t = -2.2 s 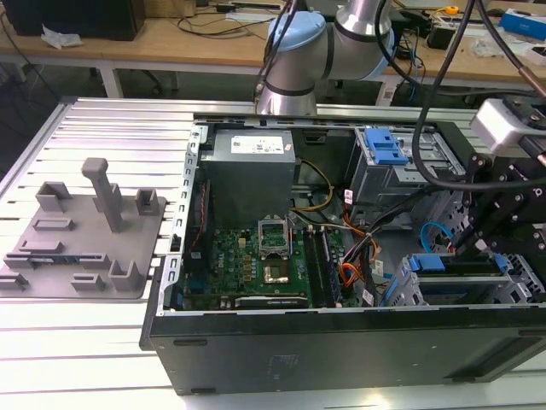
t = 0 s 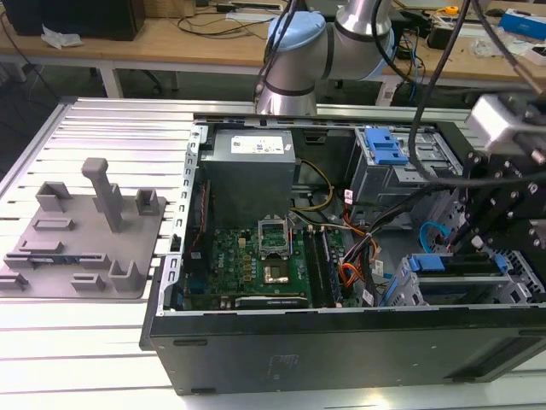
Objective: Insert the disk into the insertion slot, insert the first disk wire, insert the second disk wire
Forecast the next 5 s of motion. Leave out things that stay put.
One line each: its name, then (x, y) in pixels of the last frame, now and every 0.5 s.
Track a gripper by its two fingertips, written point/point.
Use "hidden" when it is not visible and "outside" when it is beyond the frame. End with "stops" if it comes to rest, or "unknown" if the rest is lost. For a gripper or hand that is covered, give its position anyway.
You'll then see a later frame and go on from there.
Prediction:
gripper: (459, 249)/(462, 254) (467, 233)/(470, 237) (468, 233)/(470, 237) (462, 231)/(465, 236) (461, 230)/(463, 235) (460, 230)/(462, 235) (465, 235)/(467, 239) (464, 236)/(466, 241) (466, 239)/(468, 243) stops

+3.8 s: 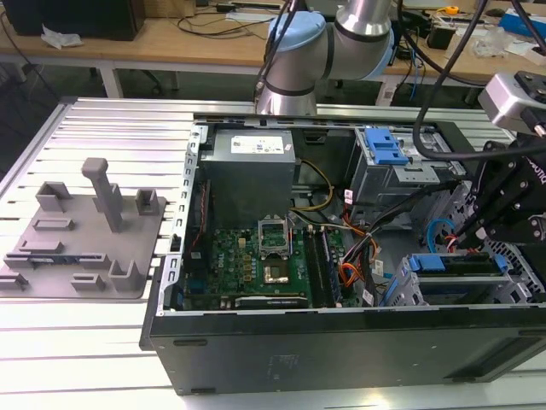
gripper: (466, 238)/(468, 242) (465, 239)/(467, 244) (466, 241)/(468, 245) (466, 243)/(468, 247) (466, 244)/(467, 249) (465, 246)/(467, 251) (464, 248)/(466, 252) (463, 249)/(465, 254) (462, 251)/(464, 256) (460, 245)/(466, 261) (464, 227)/(472, 246)

